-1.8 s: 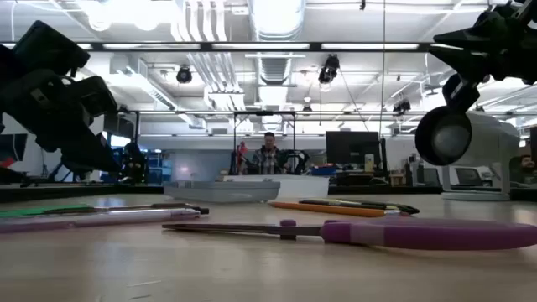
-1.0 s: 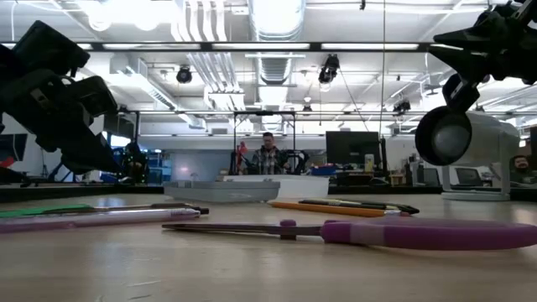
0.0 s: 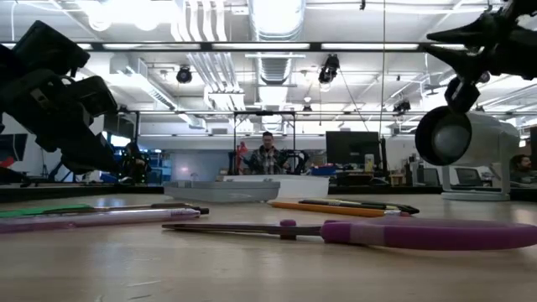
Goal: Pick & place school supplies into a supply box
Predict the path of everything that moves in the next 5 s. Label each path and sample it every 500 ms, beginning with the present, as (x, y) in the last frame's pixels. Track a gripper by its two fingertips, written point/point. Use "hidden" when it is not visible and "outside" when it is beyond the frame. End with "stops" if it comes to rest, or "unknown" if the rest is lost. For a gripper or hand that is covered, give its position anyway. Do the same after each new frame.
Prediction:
robot's left gripper: (114, 169)/(108, 161) (114, 169)/(108, 161) (118, 171)/(113, 164) (118, 171)/(113, 164) (124, 158)/(122, 148) (140, 119)/(138, 106) (143, 110)/(140, 97) stops
robot's right gripper: (424, 41)/(421, 48) (413, 9)/(411, 16) (445, 140)/(446, 144) (431, 115)/(419, 139) (407, 125)/(394, 144) (437, 198)/(407, 201) (422, 199)/(401, 202) (377, 149)/(361, 161) (298, 57)/(308, 91) (269, 8)/(286, 53) (273, 11)/(286, 55)

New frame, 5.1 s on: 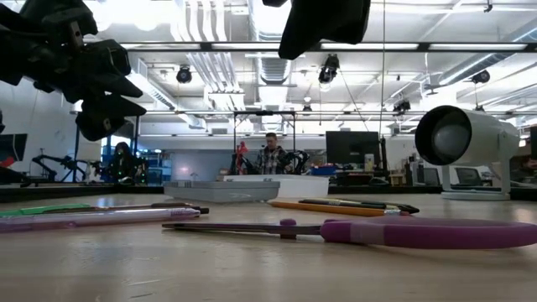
purple-handled scissors: (361, 233) (361, 233) (361, 233) (361, 233) (361, 233) (361, 233) (361, 233) (360, 209) (337, 132) (309, 131) (295, 155)
robot's left gripper: (142, 111)/(140, 98) (143, 111)/(140, 98) (157, 101)/(156, 88) stops
robot's right gripper: (275, 11)/(286, 55) (345, 90)/(338, 101) (326, 113)/(324, 122) (313, 110)/(324, 121) (388, 83)/(377, 106) (433, 192)/(410, 191) (421, 251)/(409, 245) (389, 245)/(389, 242) (320, 110)/(325, 112) (297, 118)/(301, 118) (293, 163)/(295, 162)

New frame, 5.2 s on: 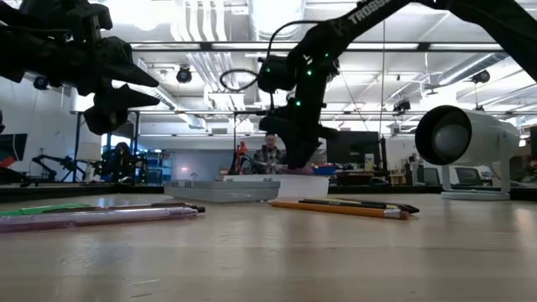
white supply box with gray lid: (248, 189) (251, 187) (253, 188) (253, 189) (253, 189) (263, 189) stops
black pen: (373, 206) (373, 206) (373, 206) (373, 206) (373, 206) (373, 206) (373, 206) (373, 206) (373, 206) (378, 206) (350, 175)
robot's right gripper: (293, 172)/(295, 172) (300, 177)/(304, 178) (289, 173)/(295, 174) (285, 174)/(295, 176) (296, 179)/(307, 180) (294, 177)/(307, 178) (324, 127)/(333, 131) (378, 171)/(389, 172) (358, 192)/(370, 192) (357, 213)/(365, 212) (356, 193)/(356, 193)

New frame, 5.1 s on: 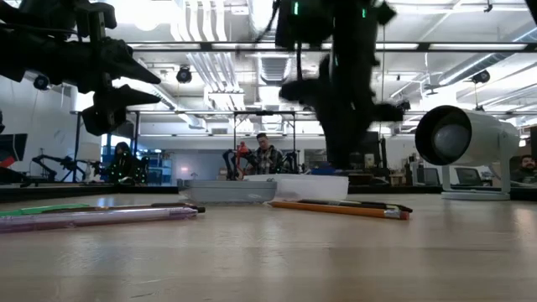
black pen: (344, 169) (314, 149) hidden hidden hidden hidden hidden hidden hidden hidden hidden
robot's left gripper: (159, 99)/(159, 85) (159, 98)/(159, 84) (159, 99)/(159, 85) (160, 95)/(161, 81) (121, 117)/(125, 110) (40, 147)/(53, 132) outside outside outside outside (19, 193)/(37, 188)
robot's right gripper: (337, 167)/(337, 167) (304, 145)/(304, 145) (301, 175)/(305, 175) (283, 139)/(297, 142) (313, 125)/(332, 128) (349, 122)/(364, 123) (346, 122)/(359, 122) (342, 122)/(355, 121) stops

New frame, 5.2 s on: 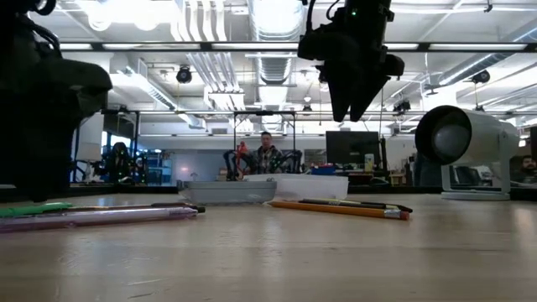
green marker: (23, 210) (13, 206) (16, 208) (17, 209) (17, 209) (42, 187) (192, 107) (284, 115) hidden hidden hidden
robot's left gripper: (41, 201)/(58, 194) (17, 210)/(34, 207) (13, 190)/(27, 187) outside outside (2, 208)/(2, 208) (213, 94)/(213, 93) (280, 109)/(280, 108) (293, 145)/(294, 144) (286, 153)/(295, 141) (178, 115)/(190, 104)
robot's right gripper: (339, 122)/(352, 122) (339, 122)/(353, 122) (344, 129)/(358, 128) (347, 132)/(360, 131) (346, 132)/(360, 131) (343, 67)/(356, 70) (351, 44)/(364, 50) (353, 40)/(365, 46) (374, 44)/(388, 49) stops

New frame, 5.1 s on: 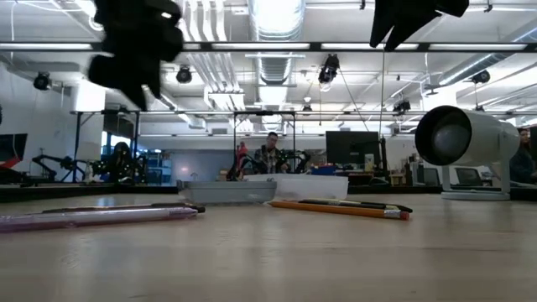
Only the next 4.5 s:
robot's left gripper: (146, 111)/(157, 100) (49, 123)/(62, 112) (56, 115)/(68, 103) (58, 116)/(69, 104) (59, 116)/(70, 104) (59, 116)/(70, 104) (61, 117)/(72, 105) (62, 117)/(72, 105) (71, 117)/(82, 106) (78, 116)/(89, 104)
robot's right gripper: (373, 48)/(385, 51) (374, 104)/(384, 107) (368, 179)/(375, 178) (353, 198)/(364, 196) (354, 200)/(361, 198) (357, 201)/(363, 199) (363, 213)/(369, 211) (336, 177)/(337, 177) (292, 135)/(292, 135) (282, 146)/(294, 150)

